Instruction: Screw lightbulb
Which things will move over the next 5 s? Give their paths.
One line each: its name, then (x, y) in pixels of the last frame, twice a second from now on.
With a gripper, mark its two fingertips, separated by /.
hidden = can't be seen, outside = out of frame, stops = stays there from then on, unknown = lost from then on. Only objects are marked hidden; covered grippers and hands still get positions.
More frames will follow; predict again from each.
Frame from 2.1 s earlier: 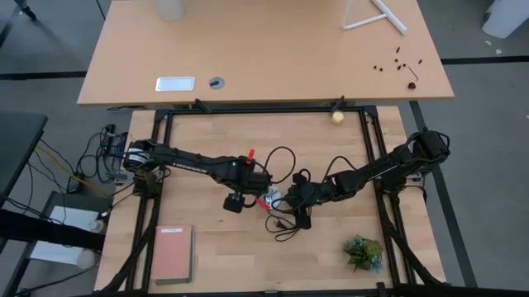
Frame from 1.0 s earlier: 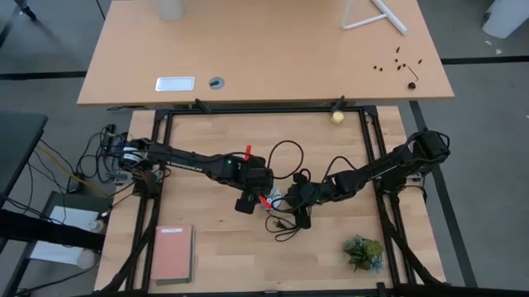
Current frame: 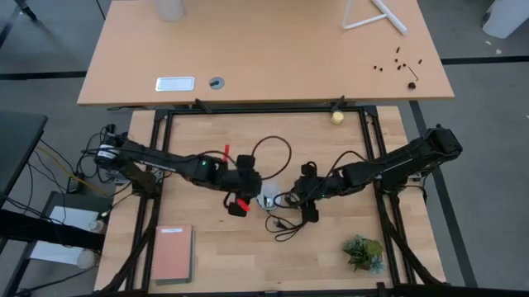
robot's left gripper: (258, 181)/(256, 194) (252, 184)/(252, 197) (255, 185)/(256, 198) (258, 188)/(259, 200) (257, 185)/(260, 197) (259, 185)/(263, 202) (265, 187)/(269, 203) (270, 186)/(274, 202) (270, 188)/(273, 198) stops
robot's right gripper: (291, 203)/(291, 191) (287, 195)/(285, 181) (284, 193)/(278, 173) (282, 192)/(276, 171) (281, 191)/(274, 171) (278, 197)/(269, 178) (277, 196)/(269, 177) (277, 197)/(269, 178) (275, 197)/(268, 178) (274, 198)/(266, 179) (274, 203)/(264, 182)

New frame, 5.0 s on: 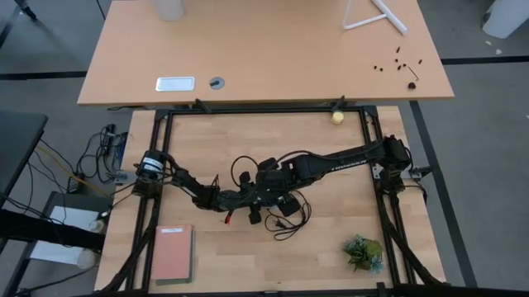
robot's right gripper: (274, 203)/(264, 182) (273, 204)/(262, 185) (270, 200)/(262, 184) (268, 196)/(265, 180) (265, 195)/(266, 179) (262, 193)/(264, 177) (264, 195)/(263, 177) (269, 199)/(259, 182) stops

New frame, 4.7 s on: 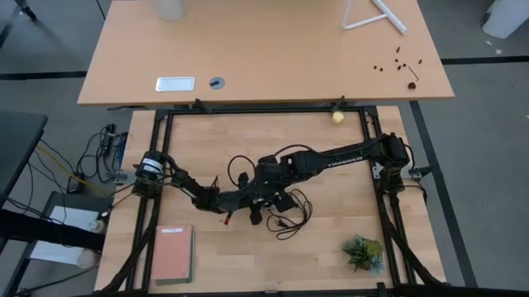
chrome lamp base with black cord: (269, 196) (269, 194) (269, 192) (269, 192) (269, 192) (269, 192) (275, 192) (281, 192) (285, 192) stops
robot's left gripper: (270, 188)/(273, 197) (270, 184)/(273, 193) (270, 183)/(273, 192) (270, 184)/(273, 193) (270, 184)/(273, 193) (270, 184)/(273, 193) (273, 187)/(276, 197) (284, 186)/(286, 195) (285, 185)/(288, 194) (288, 182)/(291, 192) (289, 180)/(292, 190)
robot's right gripper: (269, 198)/(263, 181) (269, 197)/(264, 180) (269, 194)/(264, 177) (270, 195)/(264, 178) (271, 194)/(264, 179) (271, 192)/(264, 179) (276, 192)/(269, 179) (286, 193)/(280, 179) (288, 194)/(283, 180) (290, 191)/(285, 177) (285, 191)/(283, 176)

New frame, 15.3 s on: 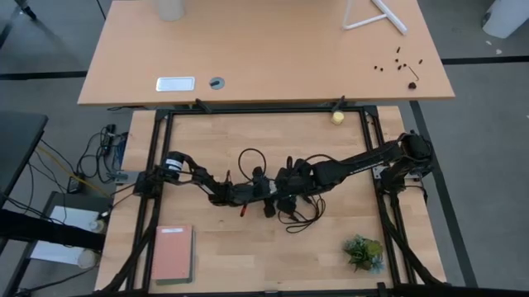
white lightbulb: (278, 182) (278, 181) hidden hidden hidden hidden hidden hidden (288, 193) stops
chrome lamp base with black cord: (284, 189) (284, 189) (284, 189) (284, 189) (284, 189) (284, 189) (284, 194) (284, 198) (283, 202) (283, 203) (283, 198)
robot's left gripper: (283, 182)/(286, 191) (283, 183)/(286, 191) (283, 183)/(286, 191) (283, 183)/(286, 192) (283, 183)/(286, 192) (283, 184)/(286, 192) (284, 186)/(286, 195) (286, 194)/(287, 203) (287, 198)/(287, 208) (287, 198)/(287, 207) (286, 190)/(287, 199)
robot's right gripper: (280, 193)/(286, 181) (288, 197)/(291, 180) (281, 194)/(279, 172) (277, 195)/(274, 174) (277, 191)/(275, 175) (277, 185)/(279, 169) (282, 191)/(282, 175) (288, 198)/(284, 182) (287, 203)/(280, 188) (286, 204)/(280, 189) (284, 199)/(282, 183)

